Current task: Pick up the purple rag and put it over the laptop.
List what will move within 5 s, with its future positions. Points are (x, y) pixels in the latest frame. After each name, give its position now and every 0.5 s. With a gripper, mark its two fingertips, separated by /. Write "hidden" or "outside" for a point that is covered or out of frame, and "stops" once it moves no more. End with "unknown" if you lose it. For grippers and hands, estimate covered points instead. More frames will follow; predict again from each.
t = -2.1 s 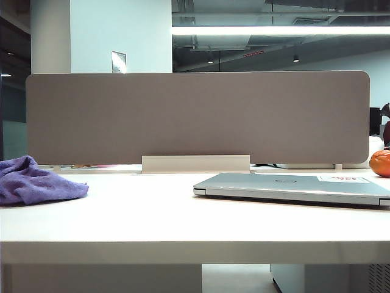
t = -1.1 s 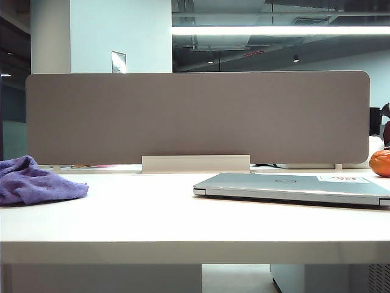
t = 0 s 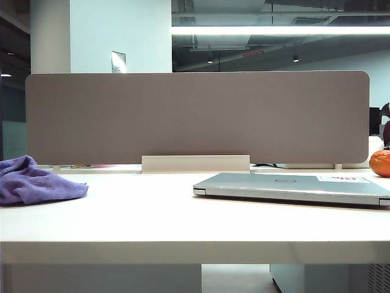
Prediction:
purple rag: (34, 183) (34, 183) (34, 183) (34, 183) (34, 183) (33, 183) (33, 185) (47, 178) (99, 146) (164, 111) (218, 97)
robot's left gripper: outside outside outside outside/(2, 81) (26, 119)/(28, 119) (8, 144)/(55, 147) outside/(41, 178) (23, 190)/(27, 191) (82, 142)/(84, 142) (151, 95)/(153, 94) (201, 91)/(203, 90)

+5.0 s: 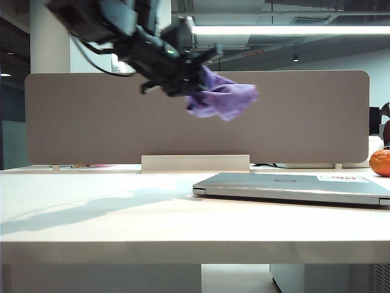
purple rag: (221, 96) (272, 126) (278, 155) (280, 167) stops
robot's left gripper: (204, 91)/(206, 90) (256, 121)/(258, 120) (253, 144)/(273, 139) (244, 124)/(281, 112) (235, 77)/(243, 74) (191, 74)/(192, 73) (150, 45)/(152, 45) (96, 50)/(98, 50) (50, 61)/(52, 61) outside outside

